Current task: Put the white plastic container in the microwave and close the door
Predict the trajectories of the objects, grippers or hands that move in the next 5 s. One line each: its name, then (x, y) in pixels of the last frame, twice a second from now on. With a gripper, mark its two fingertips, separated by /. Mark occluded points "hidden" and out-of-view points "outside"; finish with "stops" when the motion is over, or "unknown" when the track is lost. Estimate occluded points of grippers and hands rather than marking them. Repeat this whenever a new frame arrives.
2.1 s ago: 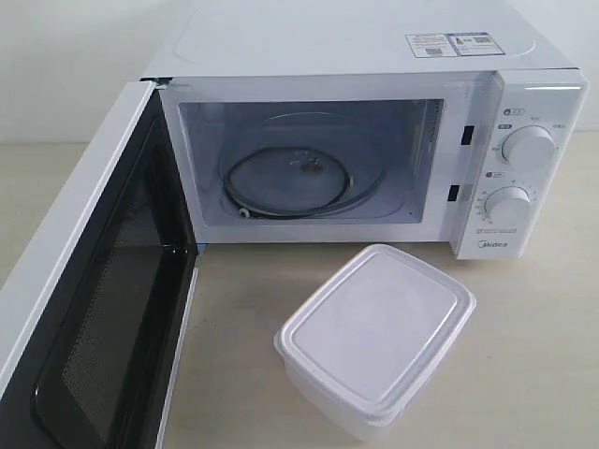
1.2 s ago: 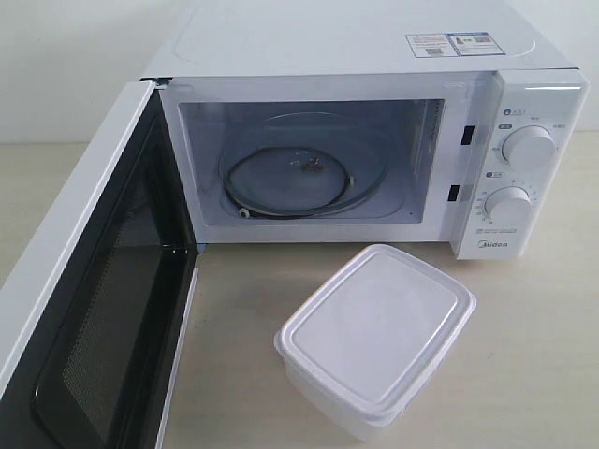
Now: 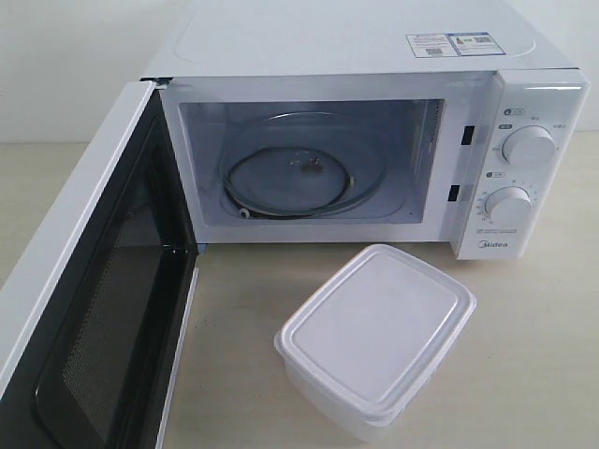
white plastic container: (374, 340) (374, 340) (374, 340) (374, 340) (372, 338) (367, 335) (362, 331) stops
robot's right gripper: outside outside outside (546, 178)/(546, 178) (510, 238)/(511, 238) (497, 322)/(497, 322) (453, 292)/(453, 292) (450, 288)/(451, 288) (486, 313)/(486, 313) (483, 314)/(483, 314) (437, 355)/(437, 356)

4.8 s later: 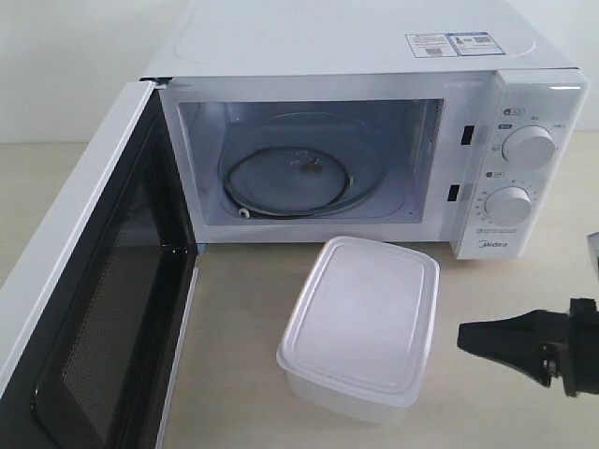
white plastic container: (358, 330) (358, 330) (358, 330) (358, 330) (354, 339) (321, 328) (280, 308) (311, 265) (311, 194) (298, 171) (297, 165)
robot's right gripper: (458, 334)/(458, 334) (426, 323)/(446, 345) (433, 309)/(456, 342) (408, 299)/(435, 332) (415, 313)/(421, 321) (402, 310)/(406, 315) (355, 295)/(358, 299) (366, 271)/(369, 277) (361, 216)/(362, 223) (334, 178)/(337, 185) (348, 173)/(350, 180)

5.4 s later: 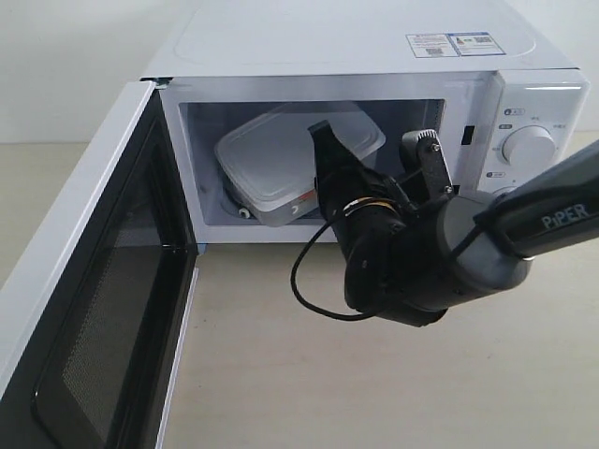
robot's right gripper: (332, 166)/(335, 172) (320, 142)/(335, 175) (308, 200)/(309, 200) (260, 206)/(260, 206) (261, 220)/(261, 220) (296, 252)/(296, 252) (365, 242)/(365, 242) (366, 238)/(366, 238) (366, 237)/(366, 237) (366, 237)/(366, 237) (388, 221)/(388, 221)

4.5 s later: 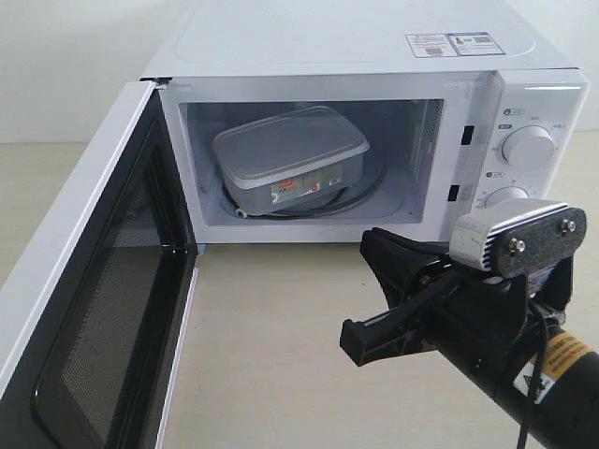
robot's right gripper: (366, 237)/(366, 237) (388, 221)/(388, 221) (520, 167)/(520, 167) outside outside outside outside outside outside outside outside

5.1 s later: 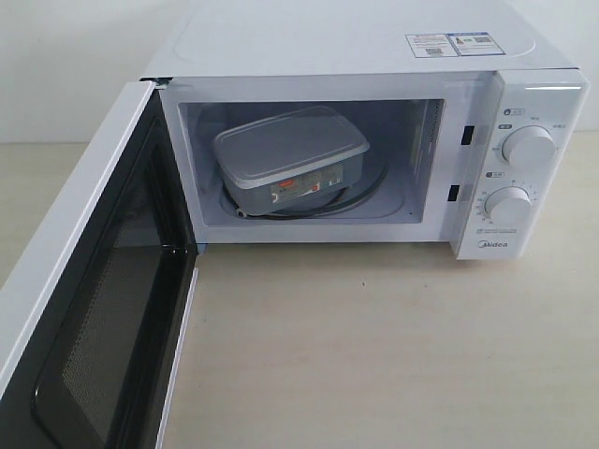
microwave door: (101, 299) (101, 299) (101, 299) (101, 299) (101, 299) (101, 299) (107, 300) (147, 301) (235, 288) (303, 243) (323, 209)
robot's left gripper: outside outside outside outside outside outside (31, 253)/(34, 253) (78, 251)/(80, 251) (195, 233)/(198, 233) (263, 180)/(265, 179) (289, 154)/(291, 154)

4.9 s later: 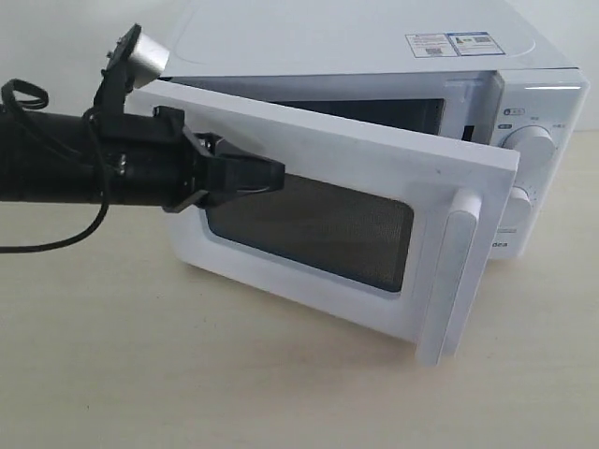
microwave door: (324, 213) (322, 190) (321, 176) stops
robot's left gripper: (285, 174)/(287, 174) (299, 130)/(301, 130) (306, 134)/(308, 134) (294, 144)/(296, 144) (118, 179)/(122, 181) (76, 178)/(80, 179) (92, 183)/(95, 185) stops
robot's right gripper: outside outside outside outside outside outside (581, 108)/(582, 108) (576, 86)/(576, 86) (518, 121)/(518, 121) (448, 134)/(449, 134) (419, 112)/(420, 112)

